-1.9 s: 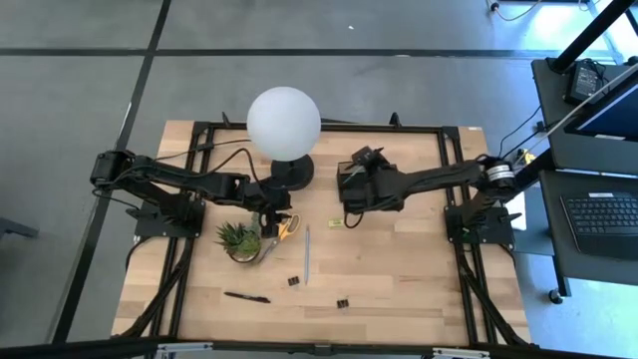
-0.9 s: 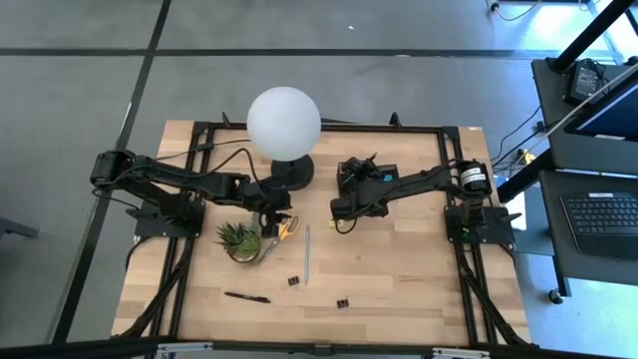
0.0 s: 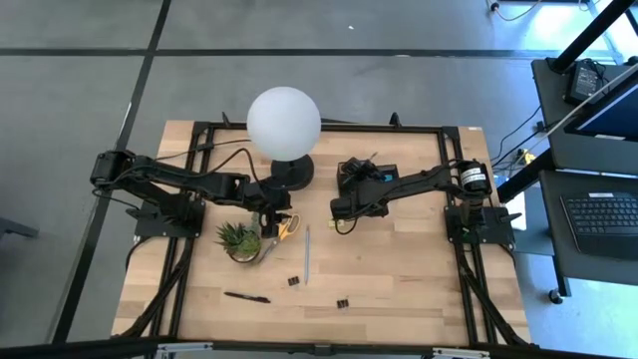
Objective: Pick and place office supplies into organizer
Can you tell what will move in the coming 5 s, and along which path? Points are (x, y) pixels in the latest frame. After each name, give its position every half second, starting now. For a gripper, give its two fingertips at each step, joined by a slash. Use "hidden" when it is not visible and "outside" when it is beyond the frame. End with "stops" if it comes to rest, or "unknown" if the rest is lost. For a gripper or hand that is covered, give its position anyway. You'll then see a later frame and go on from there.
black binder clip: (343, 303) (343, 303) (343, 303) (343, 303) (343, 303) (343, 303) (344, 295) (346, 274) (349, 253) (351, 229) (352, 202)
robot's right gripper: (372, 164)/(368, 161) (370, 166)/(365, 162) (366, 212)/(365, 204) (343, 284)/(341, 276) (345, 306)/(342, 297) (342, 315)/(339, 307) (343, 309)/(341, 303) (343, 305)/(343, 305) (347, 274)/(347, 274) (355, 203)/(355, 203) (359, 185)/(359, 185)

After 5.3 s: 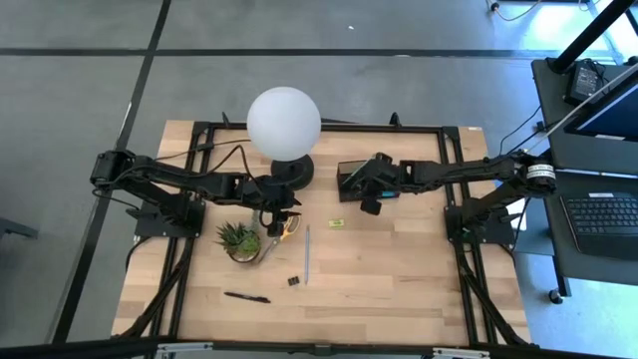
robot's right gripper: (360, 184)/(360, 184) (362, 189)/(362, 188) (362, 189)/(363, 187) (355, 189)/(358, 181) (339, 208)/(340, 200) (333, 222)/(334, 207) (334, 231)/(334, 218) (334, 231)/(334, 220) (335, 229)/(335, 223) (337, 227)/(337, 223) (346, 204)/(347, 200)

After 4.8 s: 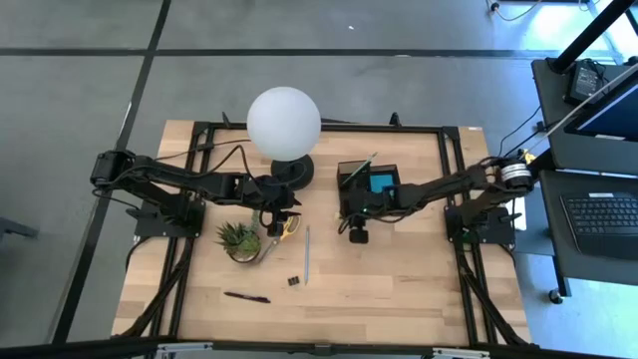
robot's left gripper: (302, 205)/(301, 213) (302, 205)/(301, 213) (302, 205)/(301, 213) (302, 205)/(301, 213) (302, 205)/(301, 213) (302, 205)/(301, 213) (302, 205)/(301, 213) (303, 221)/(302, 229) (315, 252)/(313, 260) (316, 265)/(315, 272) (306, 251)/(306, 258)
robot's right gripper: (339, 218)/(339, 213) (349, 197)/(350, 192) (352, 192)/(353, 187) (352, 192)/(353, 188) (352, 192)/(353, 188) (352, 194)/(353, 186) (342, 196)/(343, 187) (333, 212)/(332, 202) stops

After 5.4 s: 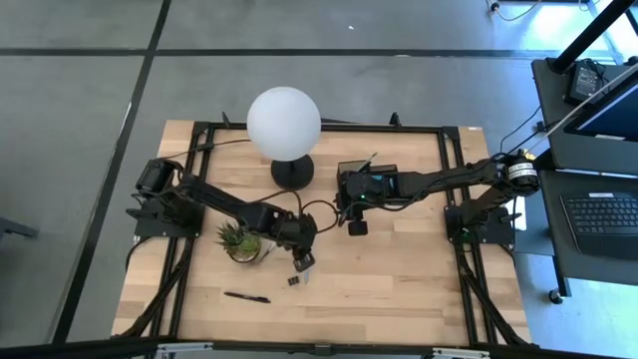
robot's left gripper: (308, 243)/(311, 250) (308, 237)/(312, 242) (324, 248)/(327, 253) (337, 253)/(339, 257) (343, 244)/(345, 248) (344, 241)/(346, 246) (342, 243)/(346, 252) (326, 239)/(333, 247) (310, 242)/(320, 248) (301, 249)/(311, 255) (302, 251)/(311, 257)
robot's right gripper: (335, 212)/(334, 203) (343, 215)/(342, 206) (351, 217)/(350, 208) (369, 219)/(369, 210) (369, 219)/(368, 210) (372, 219)/(371, 211) (380, 220)/(379, 211) (375, 220)/(375, 211) (367, 219)/(366, 210) stops

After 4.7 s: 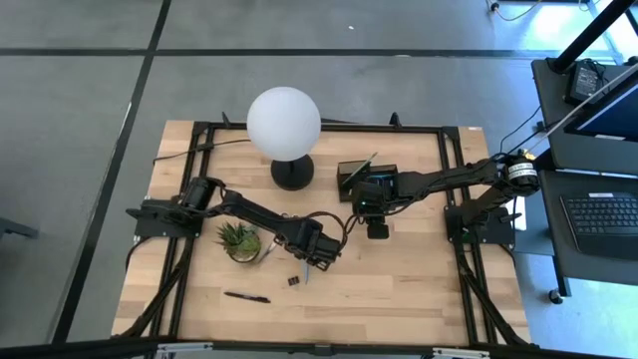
light blue pen: (307, 254) (307, 254) (307, 255) (304, 256) (304, 256) (308, 257) (309, 259) (311, 260) (313, 260) (317, 260) (320, 260)
black binder clip: (293, 281) (293, 281) (293, 281) (286, 280) (275, 277) stops
robot's left gripper: (300, 252)/(310, 258) (303, 251)/(312, 257) (301, 253)/(309, 257) (303, 254)/(306, 257) (306, 255)/(306, 256) (306, 255)/(306, 256) (310, 258)/(310, 260) (315, 261)/(315, 262) (316, 258)/(316, 259) stops
robot's right gripper: (364, 219)/(364, 210) (364, 219)/(364, 210) (364, 219)/(364, 210) (364, 219)/(364, 210) (367, 226)/(366, 217) (359, 254)/(357, 245) (349, 273)/(346, 263) (353, 264)/(351, 255) (354, 263)/(353, 253) (348, 265)/(347, 255) (344, 266)/(343, 257)

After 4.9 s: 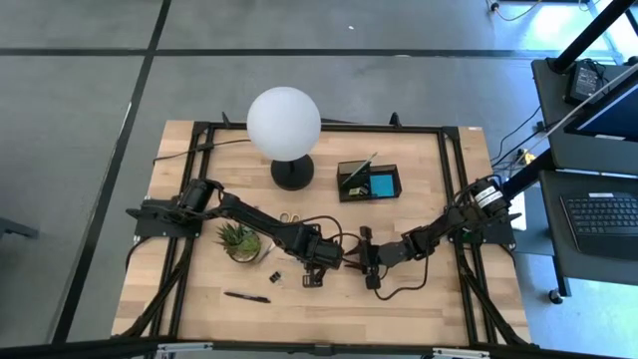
light blue pen: (320, 260) (320, 260) (320, 260) (321, 260) (321, 258) (321, 254) (321, 251) (322, 249) (328, 247) stops
robot's left gripper: (320, 259)/(320, 260) (320, 259)/(320, 260) (320, 259)/(320, 261) (319, 257)/(320, 264) (316, 265)/(317, 274) (320, 263)/(319, 272) (318, 262)/(318, 271) (323, 251)/(322, 260) (313, 249)/(313, 257) (317, 246)/(317, 252) (317, 244)/(317, 250)
robot's right gripper: (344, 266)/(343, 256) (344, 264)/(343, 258) (343, 262)/(343, 260) (344, 263)/(343, 260) (344, 263)/(343, 261) (344, 262)/(343, 260) (344, 262)/(344, 260) (344, 261)/(344, 259) (348, 252)/(348, 250) (351, 245)/(351, 243) (351, 245)/(351, 243)

